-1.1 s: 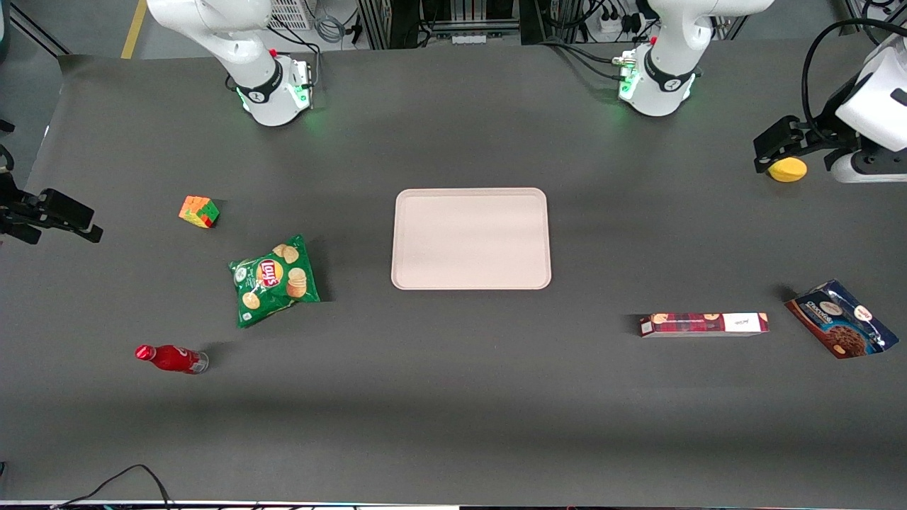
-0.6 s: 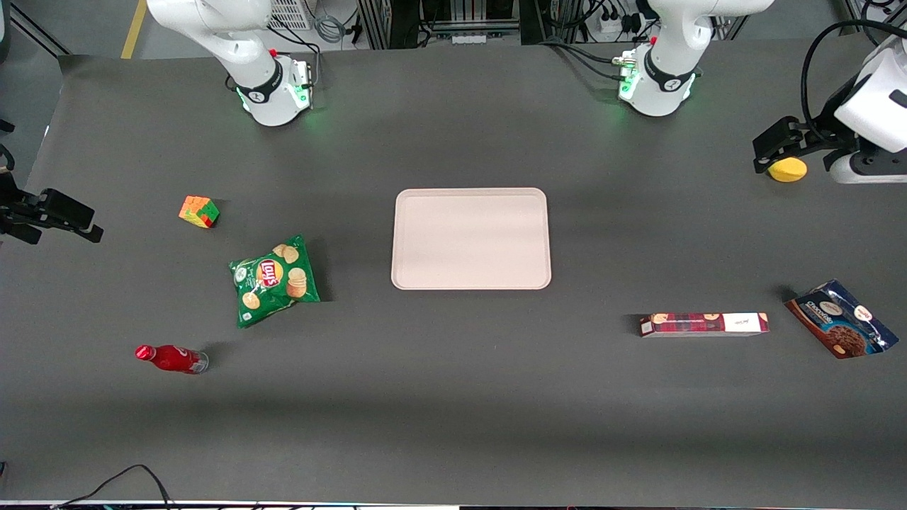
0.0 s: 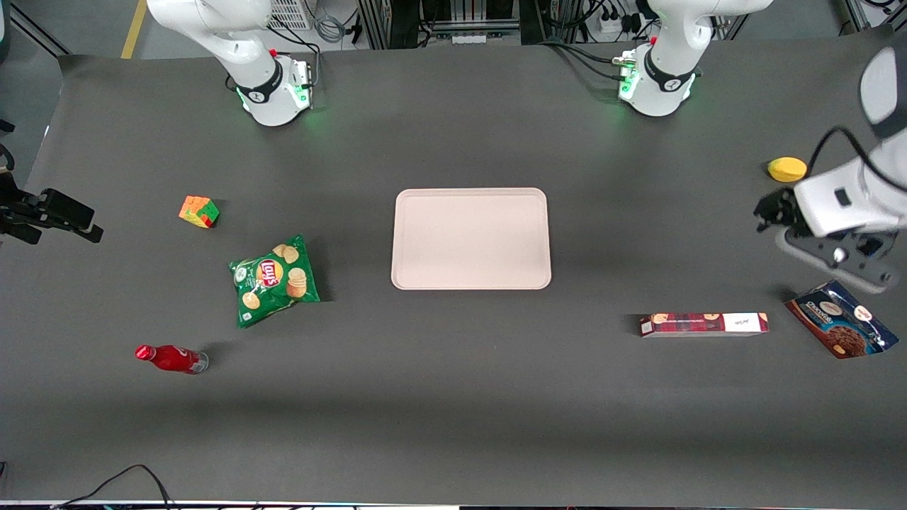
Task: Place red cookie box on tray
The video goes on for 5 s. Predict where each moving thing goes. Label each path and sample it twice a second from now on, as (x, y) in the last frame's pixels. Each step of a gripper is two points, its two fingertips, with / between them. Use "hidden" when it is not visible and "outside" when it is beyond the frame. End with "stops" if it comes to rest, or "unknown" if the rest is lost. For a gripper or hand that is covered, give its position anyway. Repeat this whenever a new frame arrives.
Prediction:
red cookie box: (704, 324) (704, 324) (704, 324) (704, 325) (703, 325) (696, 319) (667, 289) (638, 259) (599, 247) (559, 238) (528, 231)
gripper: (761, 225)/(818, 252) (749, 292)/(780, 333) (713, 307)/(736, 345) (699, 310)/(719, 347) (691, 318)/(701, 337) (692, 321)/(698, 332) (689, 312)/(699, 321) (643, 268)/(656, 273) (543, 241)/(556, 242) (529, 236)/(540, 236) (518, 231)/(528, 232)

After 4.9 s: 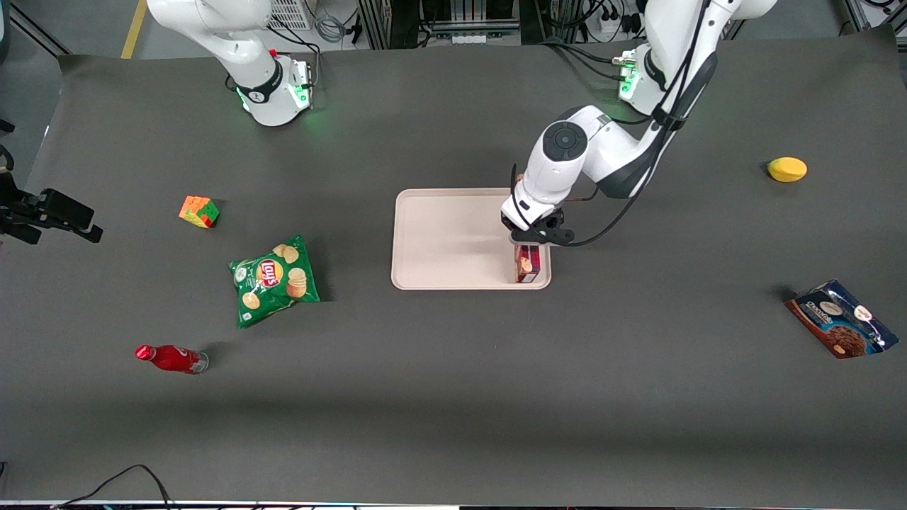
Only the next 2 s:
gripper: (519, 234)/(529, 234) (519, 230)/(529, 230) (524, 235)/(535, 235) (514, 237)/(550, 237) (521, 249)/(561, 245)

